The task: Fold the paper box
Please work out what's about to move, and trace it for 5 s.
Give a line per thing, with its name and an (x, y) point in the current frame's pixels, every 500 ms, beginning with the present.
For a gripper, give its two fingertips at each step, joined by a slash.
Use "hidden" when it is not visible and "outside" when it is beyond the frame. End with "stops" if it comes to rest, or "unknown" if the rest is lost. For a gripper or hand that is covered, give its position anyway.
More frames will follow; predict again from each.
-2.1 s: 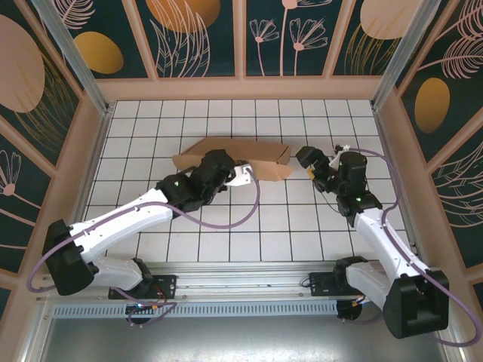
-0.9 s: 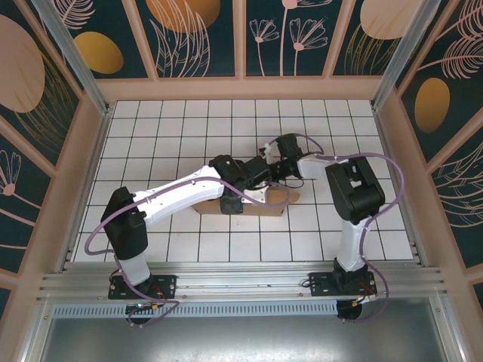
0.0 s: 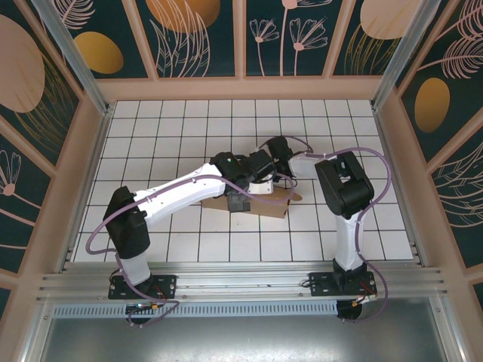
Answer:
robot's left gripper: (237, 173)/(240, 202) (237, 165)/(240, 194) (231, 149)/(242, 180) (202, 135)/(235, 150) (195, 141)/(229, 150) (191, 144)/(225, 150) (192, 145)/(225, 151) (183, 146)/(216, 151) (228, 149)/(243, 152) (231, 169)/(241, 170) (226, 179)/(236, 179)
robot's right gripper: (240, 186)/(242, 187) (239, 183)/(243, 184) (234, 169)/(238, 169) (220, 178)/(223, 178) (213, 181)/(215, 181) (206, 188)/(208, 188) (198, 197)/(200, 196) (256, 126)/(261, 123) (287, 144)/(288, 144) (264, 153)/(264, 153) (264, 158)/(264, 158)

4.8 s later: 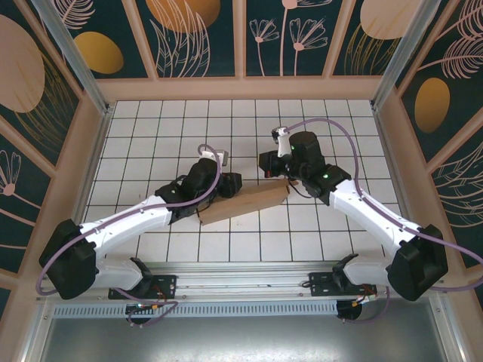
robot's left gripper: (229, 176)/(239, 177) (222, 172)/(234, 173) (222, 166)/(234, 167) (219, 165)/(231, 166) (223, 176)/(234, 176) (222, 175)/(233, 174) (214, 180)/(226, 182) stops
robot's right gripper: (259, 157)/(259, 157) (253, 166)/(253, 166) (253, 169)/(254, 169) (252, 184)/(252, 184) (253, 183)/(253, 183) (253, 183)/(253, 183) (252, 183)/(252, 183) (251, 183)/(252, 183) (279, 173)/(287, 173) (278, 182)/(284, 183) (277, 186)/(285, 188)

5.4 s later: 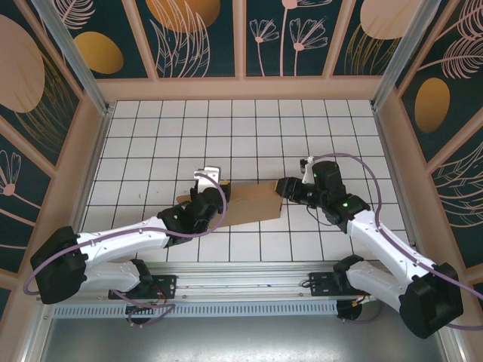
robot's left gripper: (211, 181)/(225, 183) (211, 181)/(225, 183) (211, 182)/(226, 184) (209, 188)/(227, 191) (187, 198)/(207, 193) (184, 203)/(204, 196) (188, 205)/(207, 198) (185, 199)/(205, 193) (172, 182)/(197, 179) (168, 182)/(192, 184) (175, 194)/(195, 196)
robot's right gripper: (276, 186)/(283, 188) (260, 181)/(267, 178) (256, 190)/(256, 190) (256, 190)/(256, 190) (256, 190)/(256, 189) (256, 190)/(256, 189) (255, 189)/(255, 189) (254, 193)/(259, 191) (261, 180)/(277, 172) (274, 189)/(292, 179) (277, 190)/(292, 182)

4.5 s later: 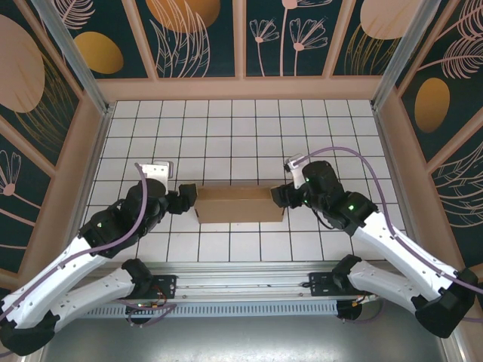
robot's left gripper: (168, 182)/(192, 184) (175, 194)/(195, 196) (179, 193)/(198, 194) (186, 189)/(194, 190) (191, 189)/(195, 190) (192, 188)/(196, 189) (192, 188)/(196, 189) (191, 188)/(196, 189) (191, 187)/(196, 188) (191, 184)/(196, 185) (188, 188)/(198, 189)
robot's right gripper: (274, 189)/(292, 179) (277, 190)/(292, 182) (280, 190)/(292, 184) (283, 188)/(287, 186) (283, 186)/(285, 185) (283, 182)/(284, 182) stops

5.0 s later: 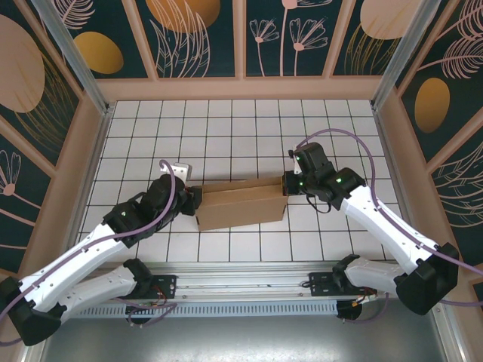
robot's left gripper: (188, 188)/(198, 190) (189, 192)/(195, 193) (195, 193)/(195, 193) (197, 191)/(197, 191) stops

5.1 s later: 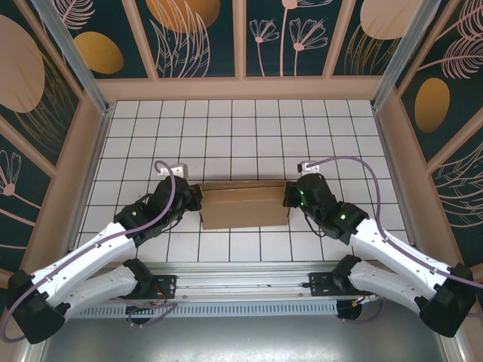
robot's left gripper: (198, 190)/(198, 190) (200, 190)/(200, 190) (200, 192)/(200, 192) (202, 193)/(202, 193) (202, 193)/(202, 193) (201, 194)/(201, 194) (195, 199)/(202, 199) (187, 202)/(196, 201) (182, 191)/(201, 190) (198, 193)/(208, 191) (198, 195)/(207, 194)
robot's right gripper: (289, 185)/(289, 185) (290, 187)/(290, 187) (284, 190)/(292, 189) (282, 182)/(297, 178) (276, 172)/(277, 172) (272, 185)/(272, 185) (268, 192)/(268, 192) stops

